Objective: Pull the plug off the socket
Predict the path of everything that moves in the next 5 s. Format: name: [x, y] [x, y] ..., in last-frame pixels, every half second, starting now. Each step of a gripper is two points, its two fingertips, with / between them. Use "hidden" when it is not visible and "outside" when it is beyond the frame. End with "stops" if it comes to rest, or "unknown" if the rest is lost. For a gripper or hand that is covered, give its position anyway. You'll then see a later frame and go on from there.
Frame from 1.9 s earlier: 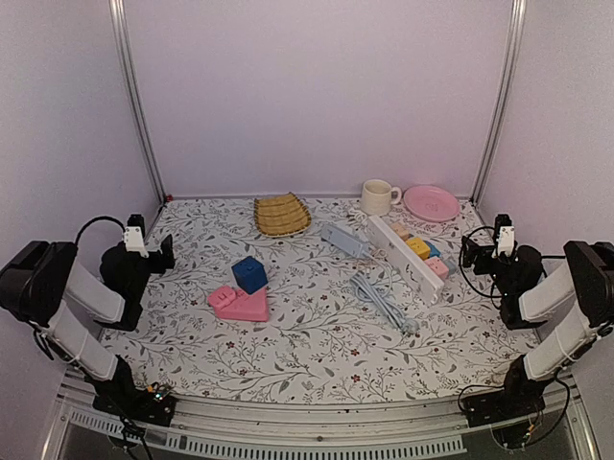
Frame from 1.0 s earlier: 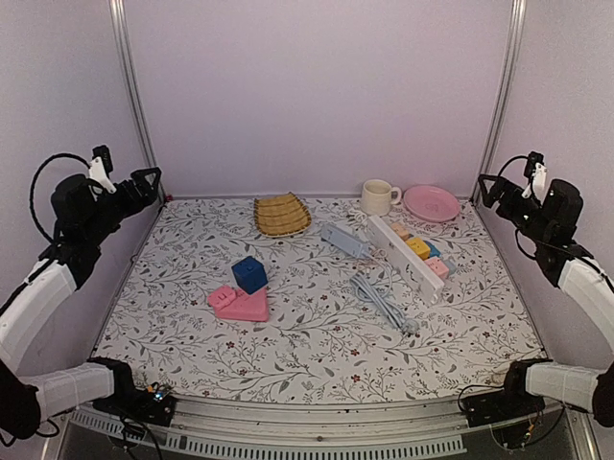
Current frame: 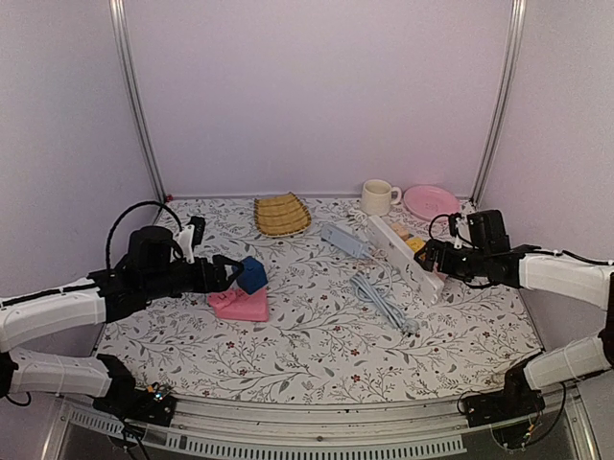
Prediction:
white power strip: [404, 259] [388, 254] [370, 257] [367, 257] [366, 257] [368, 257] [368, 257] [354, 260] [356, 261] stops
small light blue plug: hidden hidden hidden [405, 286] [406, 286] [408, 286] [399, 292] [383, 286] [385, 285] [387, 285] [390, 286]
yellow cube adapter: [416, 249] [407, 246] hidden [387, 255] [387, 254] [389, 254] [390, 259] [377, 259] stops
pink cube adapter: [435, 269] hidden hidden [384, 281] [385, 281] [387, 281] [377, 283] [361, 282] [363, 283] [365, 284] [366, 288]
peach cube adapter: [398, 232] [394, 231] [386, 230] [385, 234] [386, 235] [387, 235] [396, 239] [387, 239] stops
pale blue power strip: [344, 241] [342, 240] [332, 239] [331, 239] hidden hidden hidden hidden [320, 239] stops
pale blue coiled cable: [383, 303] [378, 304] [354, 307] [350, 308] [350, 308] [350, 308] [336, 308] [319, 308] stops
robot's left gripper: [219, 268]/[244, 267] [231, 278]/[256, 277] [246, 278]/[273, 277] [287, 251]/[314, 252] [353, 269]/[375, 274] [363, 264]/[385, 271] [361, 265]/[372, 267] [343, 271]/[350, 269] [344, 274]/[352, 272] [348, 277]/[355, 275] [346, 279]/[354, 277]
robot's right gripper: [416, 257]/[443, 266] [367, 285]/[400, 283] [340, 292]/[376, 285] [401, 253]/[432, 260] [398, 270]/[424, 282] [394, 257]/[420, 270] [398, 261]/[425, 273] [387, 275]/[411, 288] [386, 277]/[402, 291] [387, 283]/[395, 292] [391, 286]/[395, 292]

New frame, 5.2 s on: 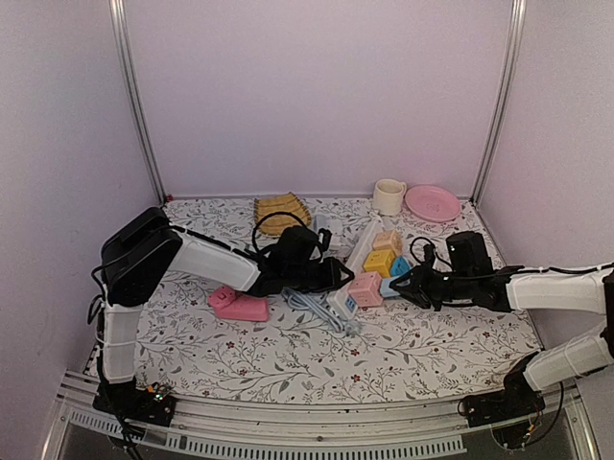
small light blue plug: [390, 287] [411, 273] [432, 288] [435, 292] [435, 292] [435, 293] [435, 295] stops
robot's right gripper: [393, 285]/[398, 291] [412, 270]/[417, 276] [434, 281]/[441, 289] [436, 274]/[453, 291] [414, 264]/[431, 283] [397, 263]/[409, 284] [394, 257]/[400, 280] [399, 260]/[400, 281] [404, 259]/[404, 271] [401, 265]/[401, 270] [399, 261]/[402, 270]

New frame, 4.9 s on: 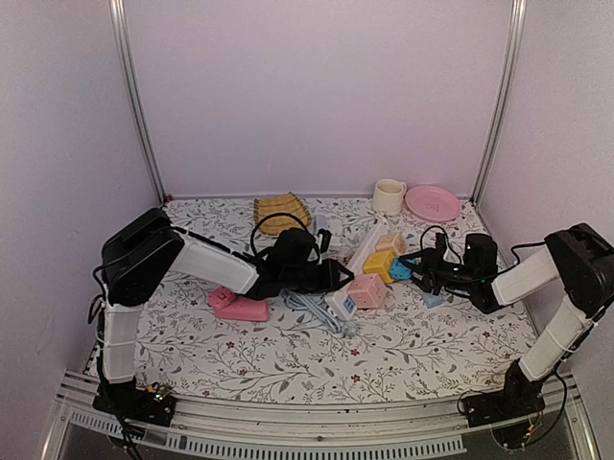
bright blue plug adapter: [401, 268] [405, 269] [407, 270] [403, 270] [400, 270] [399, 269] [398, 267] [396, 268] [395, 267] [395, 265] [396, 242]
robot's left gripper: [345, 282]/[352, 281] [349, 284]/[356, 282] [347, 293]/[371, 292] [352, 275]/[381, 279] [355, 276]/[382, 277] [356, 275]/[381, 272] [355, 273]/[381, 271] [342, 271]/[360, 270] [346, 274]/[353, 273] [345, 275]/[352, 273] [344, 279]/[351, 277]
robot's right gripper: [400, 260]/[403, 270] [401, 267]/[402, 270] [402, 269]/[404, 273] [399, 268]/[400, 271] [395, 269]/[397, 272] [394, 268]/[396, 271] [393, 266]/[395, 270] [389, 268]/[392, 271] [390, 265]/[392, 268] [390, 263]/[392, 266] [390, 248]/[390, 251]

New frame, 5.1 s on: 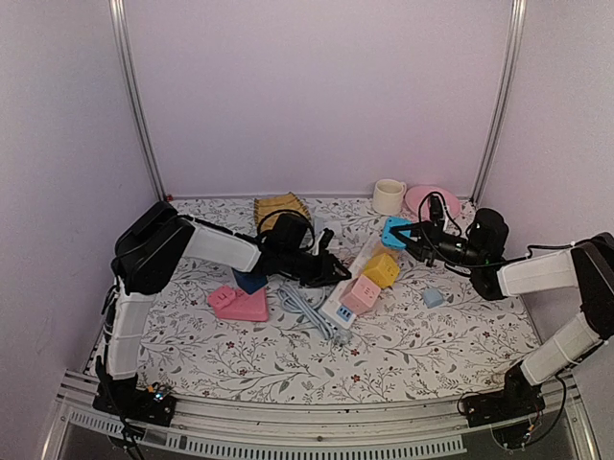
white power strip: [356, 279] [357, 280] [359, 281] [360, 281] [362, 281] [368, 282] [373, 283] stops
bright blue plug adapter: [396, 233] [414, 235] [436, 266] [441, 280] stops
yellow cube adapter: [381, 270] [381, 270] [375, 264] [376, 264] [378, 264] [383, 265] [385, 265] [386, 263] [388, 257] [408, 240] [430, 245]
pink cube adapter: [361, 295] [357, 293] [354, 288] [355, 288] [358, 290] [368, 294] [376, 295] [383, 294] stops
pale blue power strip: [319, 237] [319, 237] [319, 237] [319, 237] [318, 239] [316, 244] [314, 247] stops
pale blue coiled cable: [313, 312] [313, 312] [312, 313] [310, 315] [310, 318] [311, 327] [313, 332] [318, 334] [319, 334] [318, 335] [313, 336]
robot's left gripper: [343, 280]/[349, 277] [341, 280]/[347, 277] [335, 287]/[335, 287] [334, 287]/[334, 287] [329, 295]/[329, 295] [339, 312]/[339, 312] [349, 319]/[349, 319] [357, 322]/[357, 322] [358, 321]/[359, 321] [355, 321]/[356, 321] [351, 321]/[351, 321]
robot's right gripper: [392, 231]/[392, 234] [411, 234]/[412, 237] [437, 268]/[438, 272] [443, 271]/[450, 284] [442, 263]/[457, 279] [394, 256]/[417, 269] [378, 254]/[407, 265] [379, 262]/[403, 267] [381, 259]/[402, 261] [404, 237]/[425, 242] [435, 238]/[452, 246]

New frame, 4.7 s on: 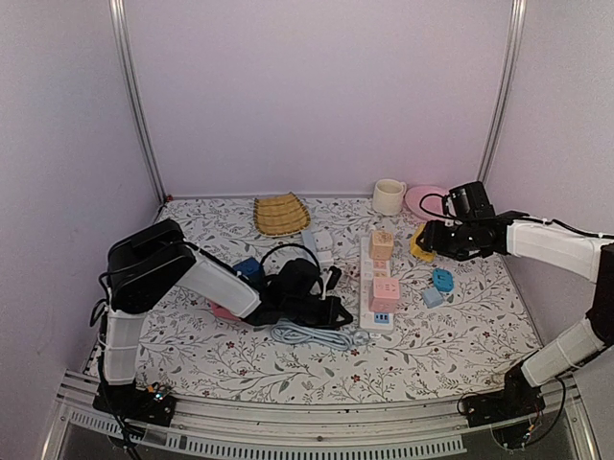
white power strip: [377, 283] [377, 283] [377, 283] [377, 283] [377, 283] [377, 283] [377, 283] [377, 283] [374, 285] [365, 288] [361, 289]
yellow cube adapter: [425, 241] [435, 249] [428, 282] [427, 306] [437, 319] [441, 324] stops
pink cube adapter: [385, 294] [385, 294] [385, 294] [385, 294] [385, 294] [385, 294] [385, 294] [384, 295] [383, 297] [378, 302] [376, 304]
peach cube adapter: [381, 245] [381, 245] [381, 245] [381, 245] [381, 245] [381, 245] [381, 245] hidden [378, 247] [369, 251] [363, 252]
pale blue coiled cable: [317, 335] [309, 337] [309, 337] [309, 336] [308, 336] [308, 335] [306, 334] [305, 334] [305, 334] [300, 334] [298, 333]
robot's left gripper: [353, 321]/[353, 321] [346, 322]/[346, 322] [345, 322]/[345, 322] [346, 318]/[346, 318] [346, 316]/[346, 316] [343, 316]/[344, 316] [329, 314]/[330, 314] [323, 315]/[324, 315] [333, 304]/[344, 301] [343, 297]/[357, 289] [344, 286]/[356, 279]
robot's right gripper: [421, 241]/[440, 246] [431, 245]/[446, 254] [412, 278]/[425, 286] [424, 311]/[436, 320] [435, 304]/[457, 321] [424, 282]/[451, 295] [377, 279]/[412, 283] [366, 287]/[399, 286] [371, 294]/[396, 293] [367, 297]/[390, 299] [365, 300]/[387, 301]

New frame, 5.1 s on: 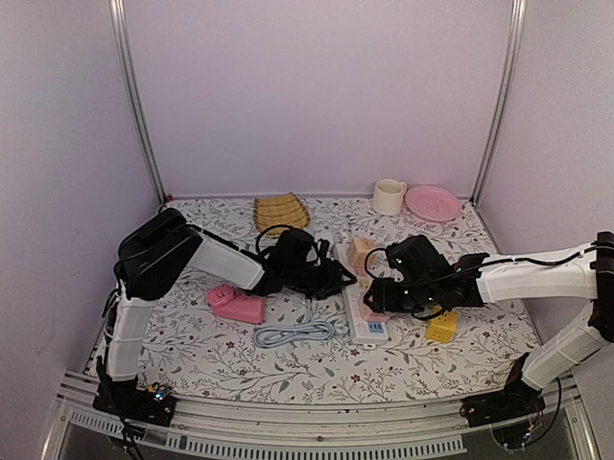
white power strip: [361, 289] [360, 290] [356, 289] [358, 288] [362, 289] [363, 289] [362, 286] [362, 286] [361, 286] [355, 292] [348, 299]
pink cube adapter: [376, 304] [374, 305] [373, 307] [375, 304] [380, 304] [378, 302] [378, 299] [377, 298] [375, 300] [372, 283] [382, 267]
pale blue coiled cable: [298, 333] [297, 333] [293, 333] [293, 333] [293, 333] [293, 333] [293, 333] [293, 333] [293, 333] [287, 332] [280, 331]
robot's left gripper: [346, 288]/[357, 281] [349, 287]/[355, 283] [342, 285]/[349, 281] [340, 285]/[347, 280] [345, 284]/[352, 280] [345, 284]/[352, 280] [345, 282]/[353, 278] [346, 281]/[354, 276] [345, 281]/[353, 277] [342, 287]/[350, 283] [336, 292]/[344, 289]
robot's right gripper: [365, 300]/[387, 301] [363, 301]/[385, 302] [366, 300]/[387, 301] [369, 298]/[390, 298] [373, 298]/[393, 298] [369, 298]/[390, 296] [367, 297]/[389, 294] [366, 296]/[388, 293] [366, 296]/[388, 294] [369, 284]/[390, 282] [376, 260]/[394, 261]

